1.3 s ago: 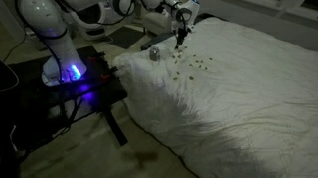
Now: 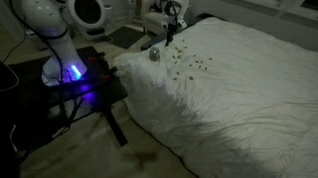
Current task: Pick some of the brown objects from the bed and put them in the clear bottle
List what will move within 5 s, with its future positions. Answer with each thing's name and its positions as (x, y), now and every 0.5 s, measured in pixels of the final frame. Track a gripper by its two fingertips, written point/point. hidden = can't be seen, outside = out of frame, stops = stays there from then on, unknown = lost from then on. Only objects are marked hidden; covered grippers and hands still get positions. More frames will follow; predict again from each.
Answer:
small brown piece: (166, 45) (159, 44) (153, 44) (153, 43) (154, 43) (154, 44) (155, 46) (156, 51) (155, 56) stops
gripper: (167, 45)/(167, 45) (160, 43)/(160, 43) (153, 43)/(153, 43) (153, 44)/(153, 44) (155, 43)/(155, 43) (154, 43)/(154, 43) (156, 46)/(156, 46) (157, 45)/(157, 45) (158, 46)/(157, 45) (161, 48)/(157, 42) (163, 47)/(159, 40)

